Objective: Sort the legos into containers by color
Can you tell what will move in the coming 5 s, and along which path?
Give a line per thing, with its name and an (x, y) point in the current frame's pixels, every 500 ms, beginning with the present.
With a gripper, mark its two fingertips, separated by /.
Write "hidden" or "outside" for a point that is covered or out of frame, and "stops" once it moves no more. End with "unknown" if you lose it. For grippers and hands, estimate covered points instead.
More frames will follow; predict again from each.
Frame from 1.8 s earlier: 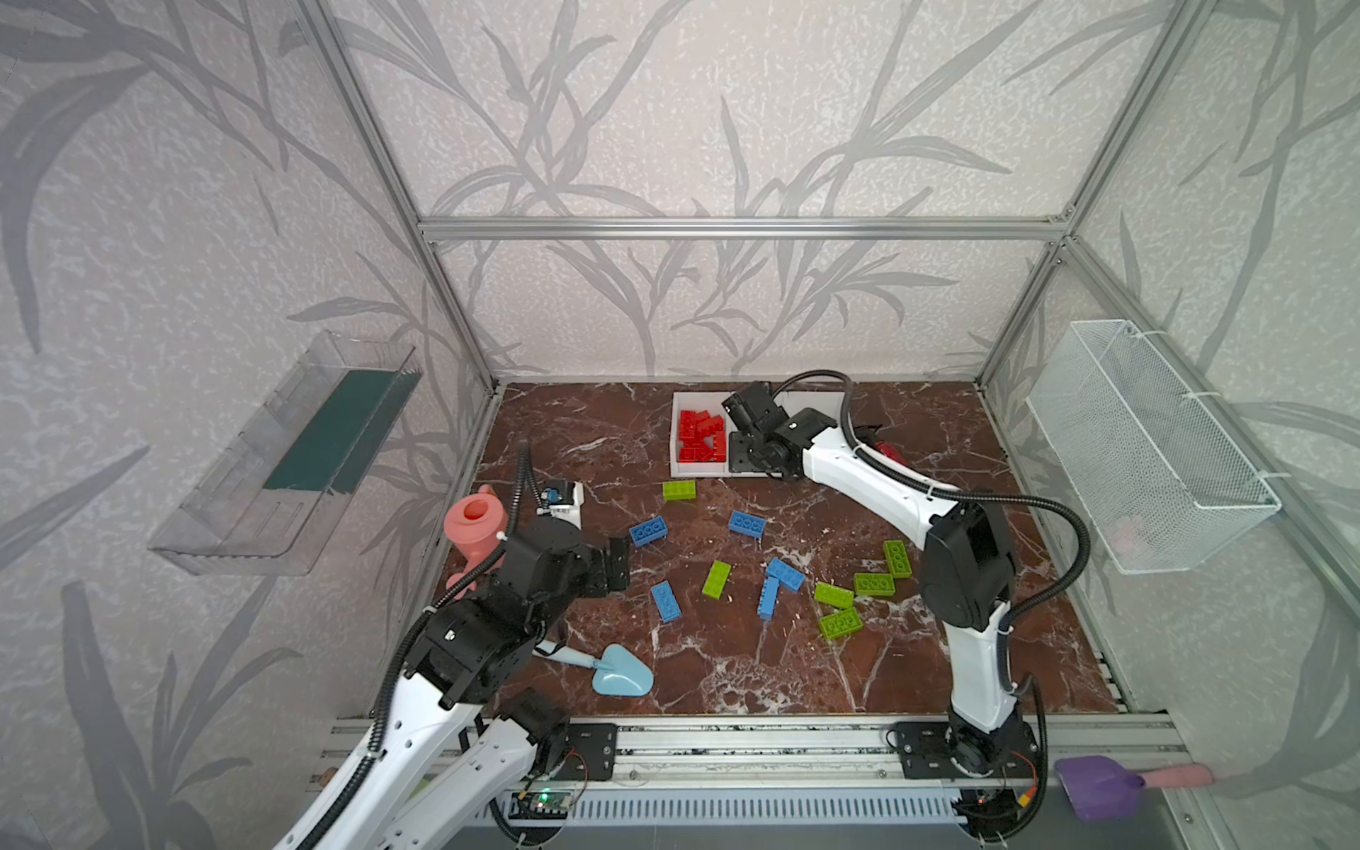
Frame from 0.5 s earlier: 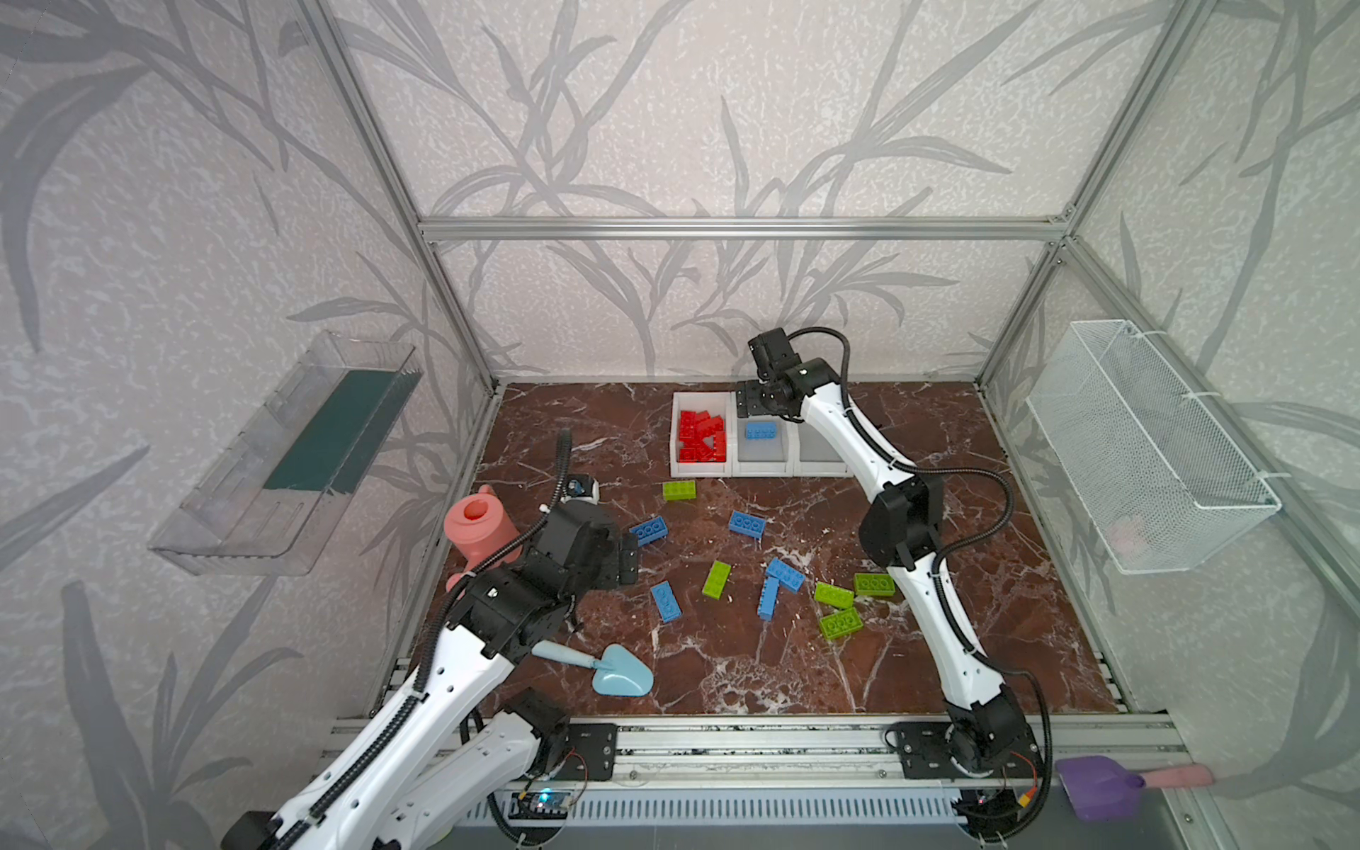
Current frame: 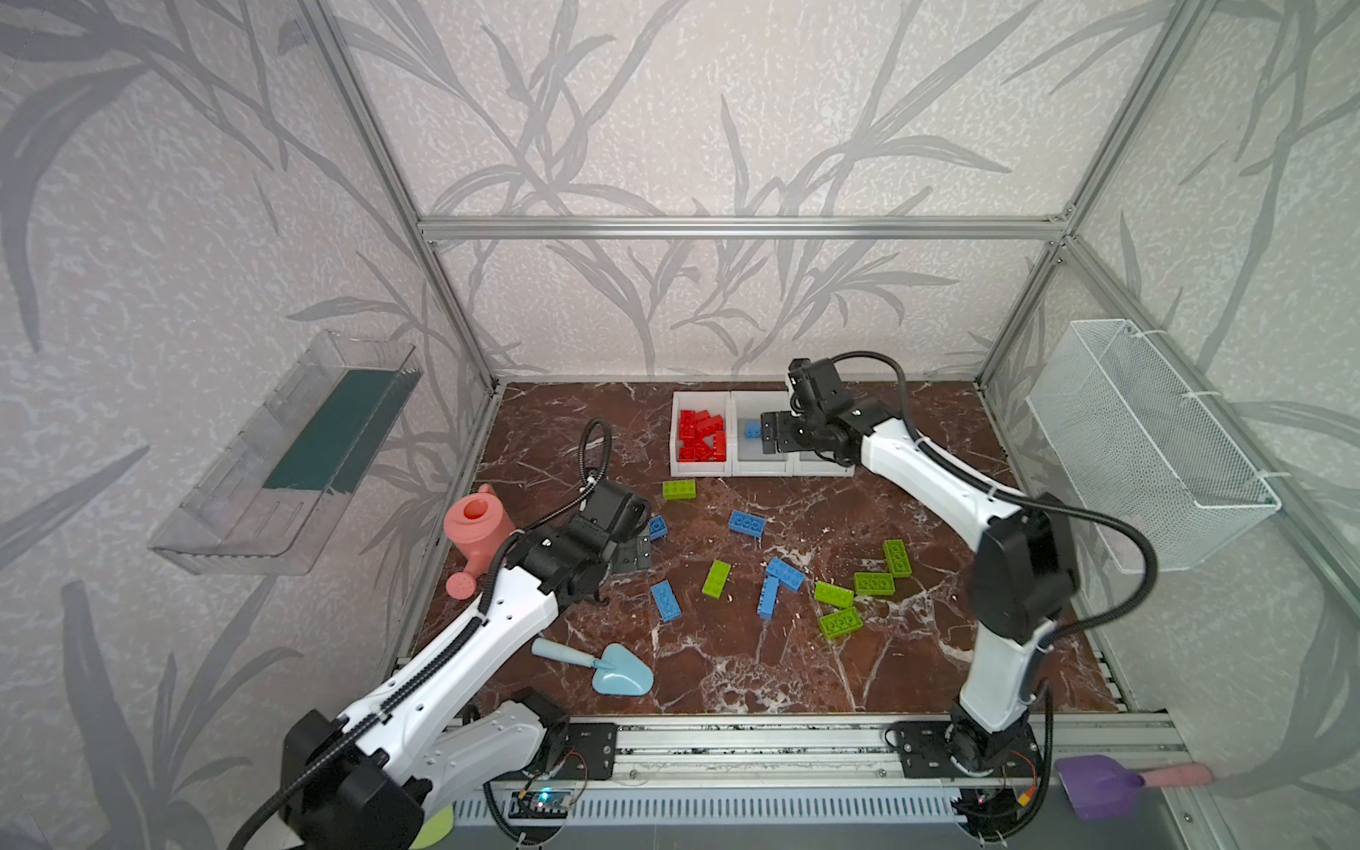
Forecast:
blue lego brick: (648, 531) hidden hidden hidden hidden hidden hidden hidden (762, 444) stops
robot's left gripper: (579, 546)/(638, 540) (609, 532)/(660, 518) (621, 537)/(666, 523) (634, 534)/(666, 522) (637, 533)/(665, 522) (672, 461)/(703, 453) (723, 423)/(753, 421) (750, 419)/(779, 420) (745, 413)/(787, 416) (720, 405)/(772, 406) (653, 473)/(708, 473)
robot's right gripper: (763, 433)/(808, 430) (804, 519)/(848, 519) (807, 534)/(847, 535) (800, 536)/(839, 537) (800, 537)/(839, 538) (799, 539)/(837, 540) (800, 541)/(838, 542) (799, 539)/(837, 540) (797, 542)/(836, 541) (764, 533)/(800, 521) (743, 533)/(773, 510)

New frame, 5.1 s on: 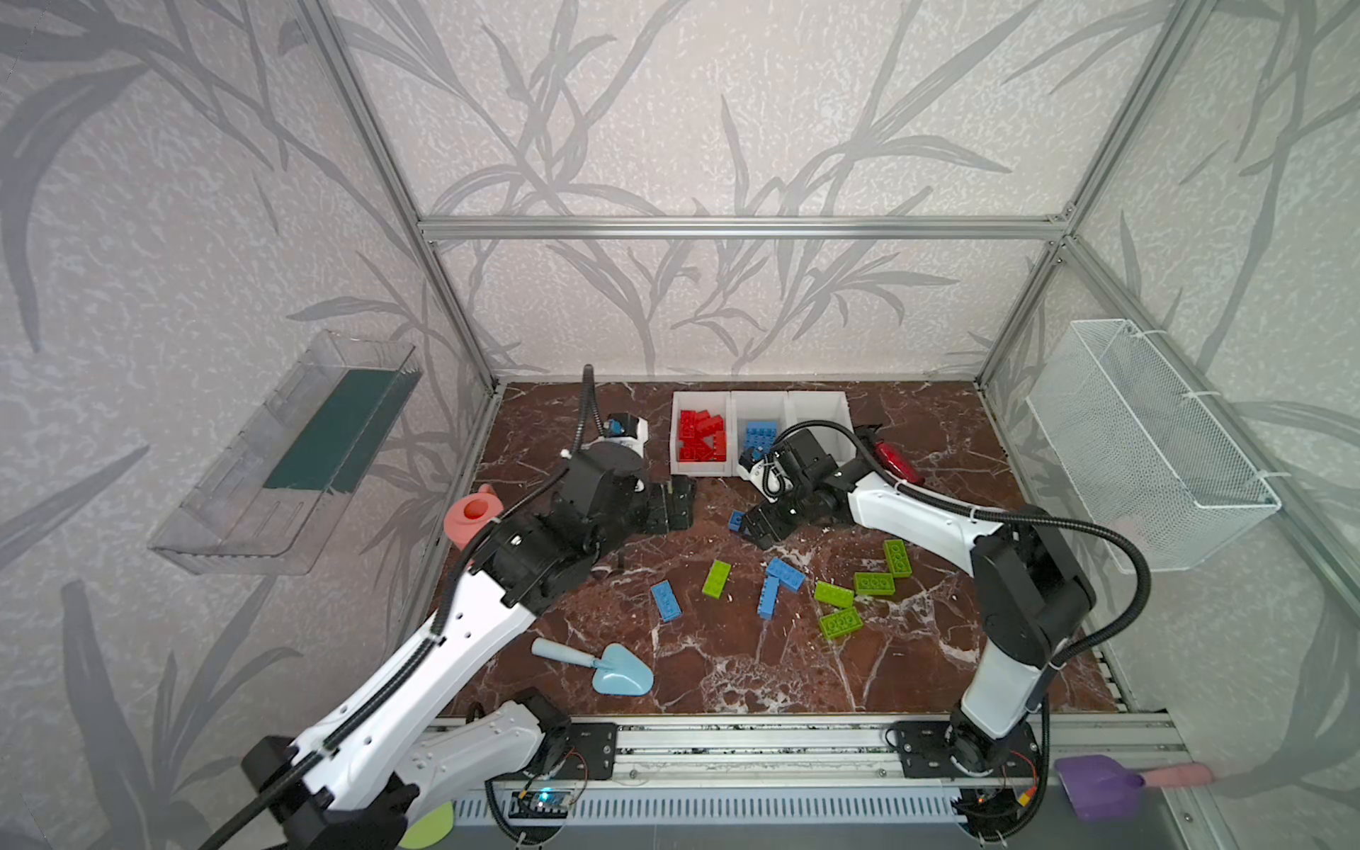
blue lego brick: (746, 523) hidden hidden hidden hidden hidden (759, 440) stops
robot's left gripper: (637, 485)/(692, 485) (589, 540)/(646, 546) (591, 541)/(648, 549) (590, 540)/(647, 549) (587, 541)/(644, 549) (590, 543)/(647, 551) (591, 545)/(648, 552) (592, 554)/(649, 557) (608, 574)/(660, 564) (636, 590)/(678, 575) (646, 604)/(679, 591)
robot's right gripper: (741, 534)/(770, 511) (736, 529)/(761, 509) (738, 532)/(756, 516) (740, 530)/(750, 520) (734, 488)/(746, 480) (749, 419)/(762, 414) (747, 413)/(761, 409) (746, 418)/(770, 412) (781, 461)/(821, 454) (817, 522)/(857, 521) (823, 532)/(865, 534)

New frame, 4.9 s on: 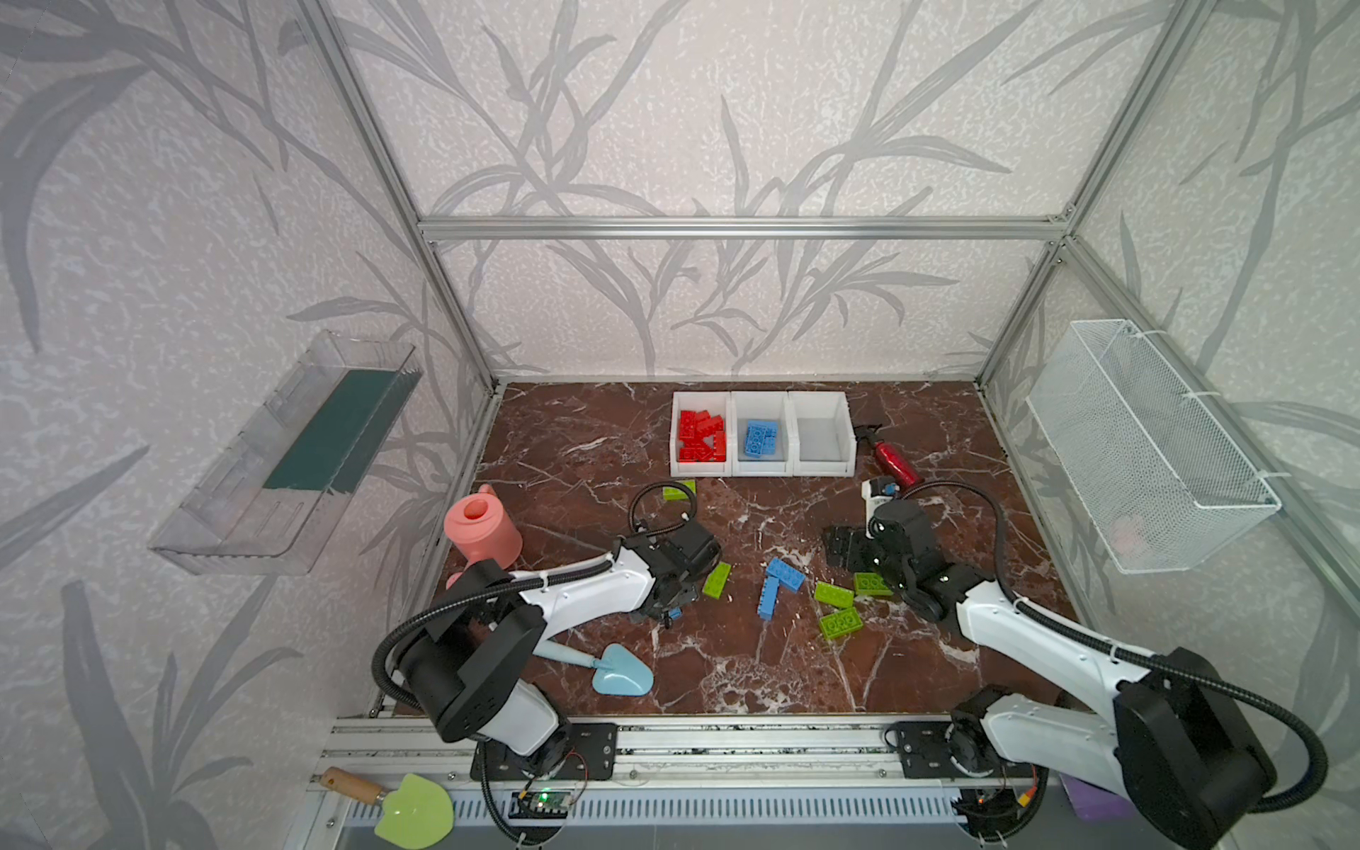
blue lego brick: (665, 601) (665, 601) hidden hidden hidden (761, 440) stops
robot's left gripper: (644, 603)/(680, 589) (655, 599)/(669, 594) (674, 564)/(688, 560) (723, 472)/(737, 471) (748, 419)/(761, 418) (751, 420)/(766, 420) (743, 414)/(779, 416) (717, 415)/(760, 412) (648, 497)/(692, 489) (597, 535)/(652, 524) (565, 551)/(621, 538)
robot's right gripper: (824, 532)/(866, 533) (822, 531)/(864, 533) (816, 533)/(857, 534) (811, 535)/(850, 537) (810, 537)/(848, 539) (806, 535)/(842, 537) (808, 541)/(845, 543) (793, 552)/(832, 547) (776, 606)/(819, 598) (750, 603)/(787, 598) (745, 604)/(766, 601)

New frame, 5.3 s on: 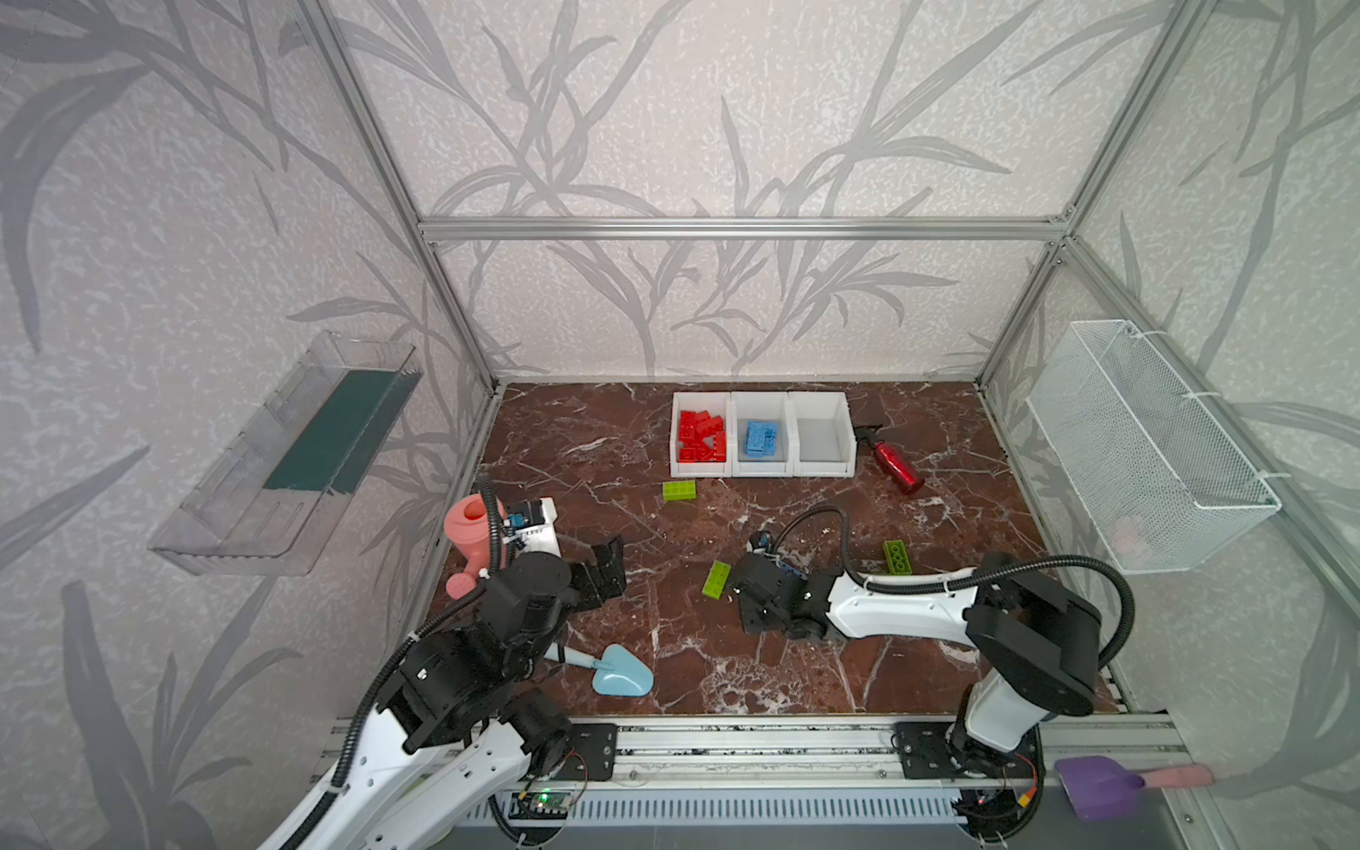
blue lego brick: hidden (746, 559) (754, 494) hidden hidden (750, 436) stops
robot's left gripper: (566, 552)/(622, 539) (558, 555)/(618, 545) (561, 541)/(625, 542) (563, 541)/(625, 541) (566, 542)/(627, 543) (567, 542)/(628, 543) (578, 548)/(636, 550) (637, 551)/(693, 563) (713, 554)/(764, 574) (753, 563)/(800, 585) (763, 568)/(805, 590)
robot's right gripper: (747, 605)/(759, 603) (743, 586)/(755, 584) (753, 501)/(763, 501) (745, 451)/(755, 451) (758, 417)/(769, 417) (754, 419)/(778, 419) (779, 435)/(814, 434) (813, 505)/(854, 502) (842, 540)/(886, 543) (865, 543)/(904, 556) (858, 543)/(895, 557)

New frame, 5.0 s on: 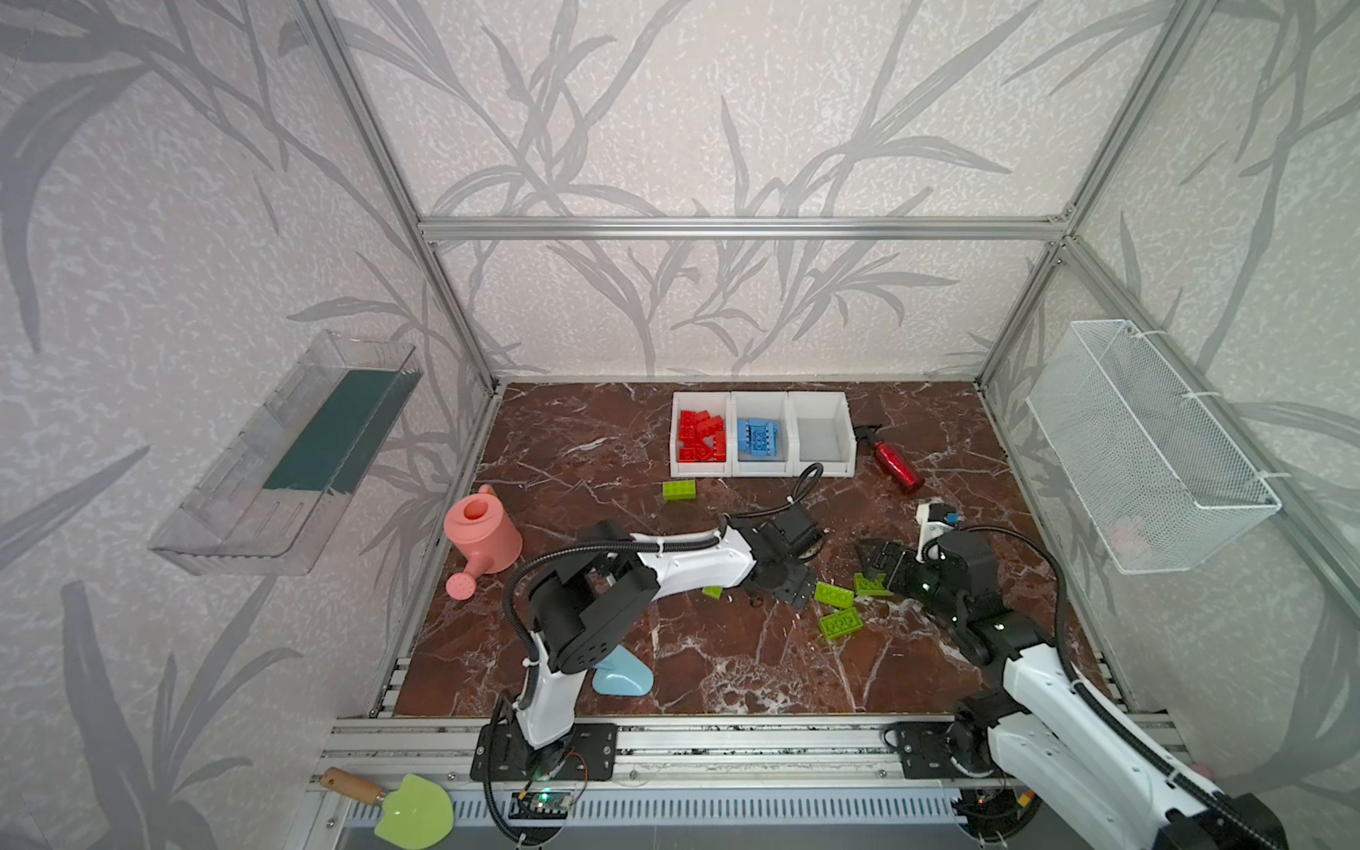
robot's left gripper: (763, 568)/(805, 590) (773, 569)/(801, 584) (766, 557)/(795, 572) (750, 475)/(781, 482) (757, 422)/(786, 427) (750, 421)/(778, 424) (744, 412)/(781, 418) (736, 407)/(778, 412) (693, 453)/(740, 455) (658, 505)/(706, 508) (624, 566)/(672, 565)
robot's right gripper: (858, 543)/(895, 557) (855, 542)/(892, 555) (854, 543)/(891, 556) (851, 545)/(886, 557) (851, 544)/(885, 554) (850, 543)/(884, 552) (851, 542)/(885, 551) (842, 550)/(880, 556) (819, 562)/(863, 558) (824, 587)/(869, 580) (815, 589)/(862, 591)

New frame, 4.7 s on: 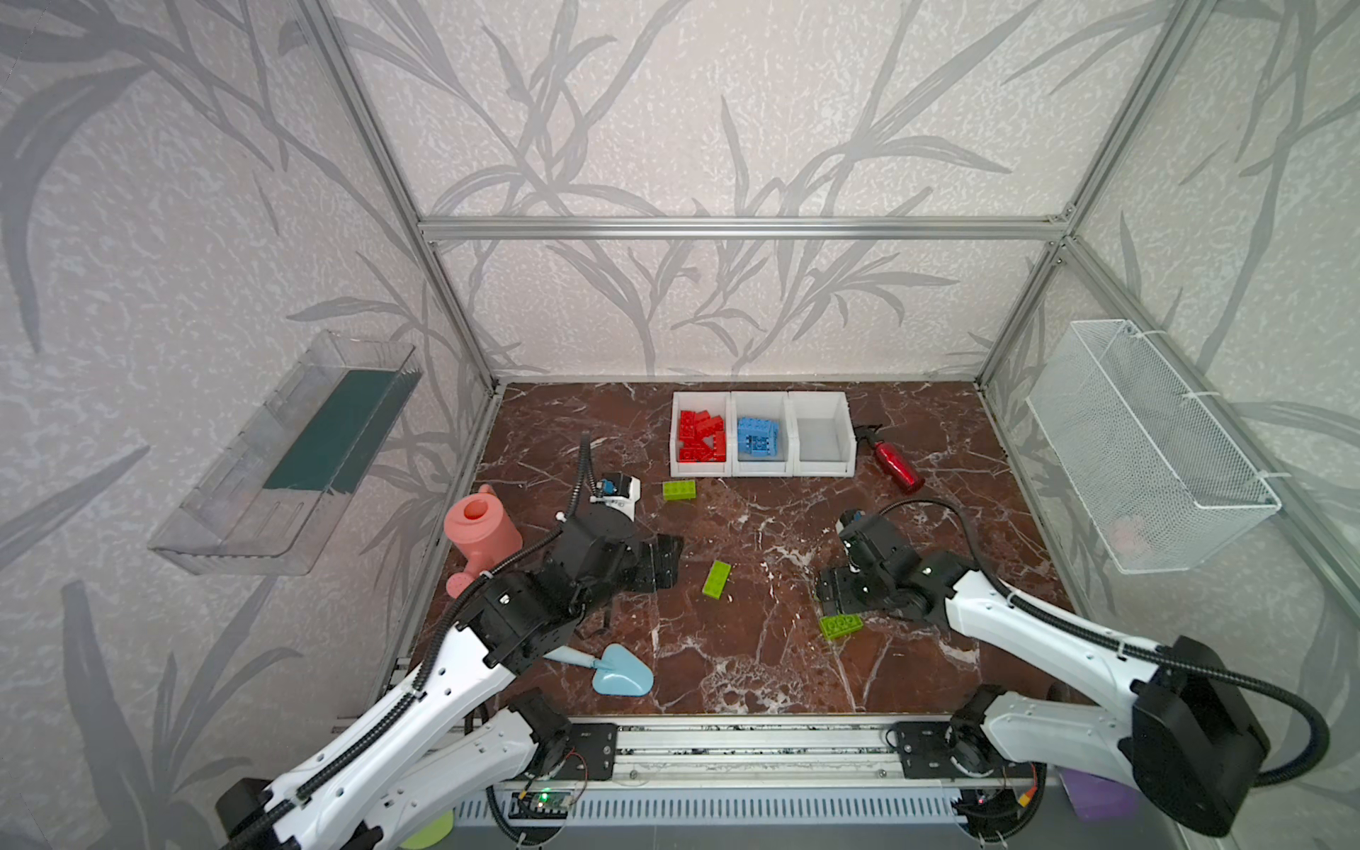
robot's left gripper: (634, 539)/(682, 541) (627, 565)/(674, 564) (629, 569)/(675, 568) (630, 571)/(676, 570) (632, 576)/(678, 574) (634, 592)/(680, 590) (649, 590)/(694, 589) (663, 579)/(707, 580) (686, 580)/(725, 582) (705, 585)/(738, 589) (712, 589)/(729, 592)
robot's right gripper: (818, 591)/(864, 584) (814, 590)/(861, 597) (797, 593)/(841, 596) (801, 592)/(834, 593) (786, 558)/(818, 558) (788, 456)/(819, 458) (799, 412)/(828, 414) (798, 410)/(833, 414) (811, 423)/(848, 429) (832, 496)/(867, 504) (841, 531)/(875, 538)

